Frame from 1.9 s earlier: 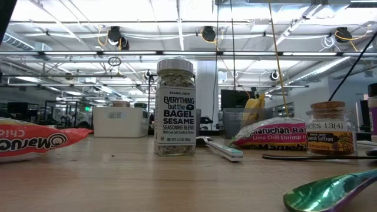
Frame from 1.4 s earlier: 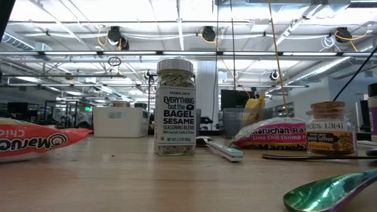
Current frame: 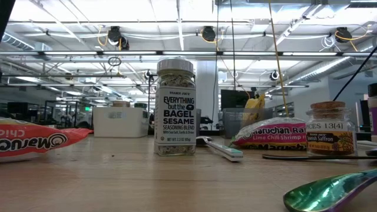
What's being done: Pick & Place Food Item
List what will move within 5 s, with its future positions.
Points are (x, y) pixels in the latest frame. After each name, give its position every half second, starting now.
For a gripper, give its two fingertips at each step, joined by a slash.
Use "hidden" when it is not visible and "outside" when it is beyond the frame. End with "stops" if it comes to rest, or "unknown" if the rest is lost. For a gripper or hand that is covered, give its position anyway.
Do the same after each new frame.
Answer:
teal metallic spoon: hidden hidden hidden hidden hidden hidden (178, 1) (176, 27) (173, 62) (176, 81) (180, 96)
robot's left gripper: outside outside outside outside outside outside outside (182, 22)/(182, 22) (179, 61)/(179, 60) (183, 87)/(184, 86) (184, 99)/(184, 99)
robot's right gripper: outside outside outside outside outside outside outside outside outside/(235, 10) (235, 5)/(237, 15) (236, 8)/(237, 19)

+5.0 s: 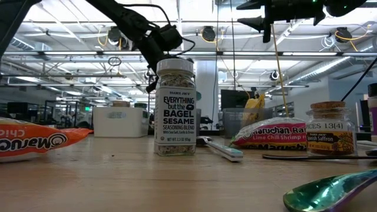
robot's left gripper: (184, 99)/(184, 99) (177, 109)/(177, 108) (175, 113)/(176, 113) (175, 119)/(175, 119) (175, 122)/(176, 122) (175, 122)/(176, 122) (179, 111)/(181, 109) (174, 30)/(175, 26) outside outside outside
robot's right gripper: (236, 8)/(237, 19) (236, 9)/(237, 19) (236, 9)/(237, 20) (236, 9)/(237, 20) (236, 9)/(237, 20) (236, 9)/(237, 19) (236, 8)/(237, 19) (236, 8)/(237, 19) (238, 17)/(237, 29) (245, 9)/(244, 22) outside

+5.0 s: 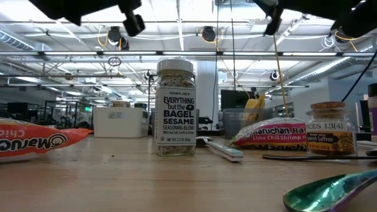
white-handled spoon: (342, 143) (342, 143) (342, 143) (342, 143) (342, 143) (342, 143) (342, 143) (342, 143) (336, 136) (282, 84) (237, 28)
robot's right gripper: outside outside outside/(247, 8) (296, 83)/(303, 82) (320, 118)/(330, 116) (314, 133)/(325, 132) (307, 137)/(319, 137) (312, 139)/(319, 138) (319, 143)/(320, 143) (255, 83)/(256, 83) (232, 10)/(232, 11)

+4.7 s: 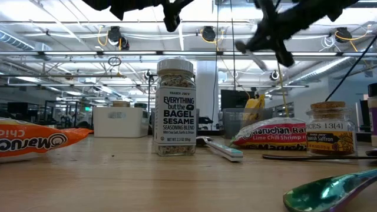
white-handled spoon: (250, 55) (228, 9) hidden hidden (190, 4) (191, 8) (191, 10) (187, 10) (177, 10) (161, 28) (159, 57)
robot's left gripper: outside outside outside (199, 4)/outside (199, 25)/(199, 1) (200, 11)/(201, 3) (200, 10)/(200, 7) (200, 9)/(200, 6) (189, 8)/(189, 6) (164, 32)/(166, 31) (165, 63)/(167, 62)
robot's right gripper: (242, 50)/(242, 50) (228, 6)/(228, 6) outside outside outside outside (194, 1)/(194, 1) outside/(195, 1) outside outside outside

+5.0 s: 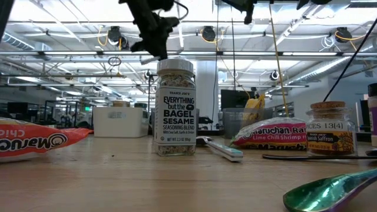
white-handled spoon: (159, 57) (162, 70) (164, 84) hidden hidden hidden hidden hidden hidden hidden hidden
robot's left gripper: (165, 63)/(167, 62) (174, 81)/(176, 80) (176, 101)/(178, 100) (176, 110)/(178, 110) (173, 113)/(175, 112) (173, 121)/(175, 120) (173, 131)/(174, 130) (173, 132)/(175, 132) (173, 132)/(177, 131) (171, 132)/(181, 130) (174, 113)/(184, 109)
robot's right gripper: outside outside outside/(250, 3) outside/(250, 6) outside/(251, 8) outside/(251, 8) stops

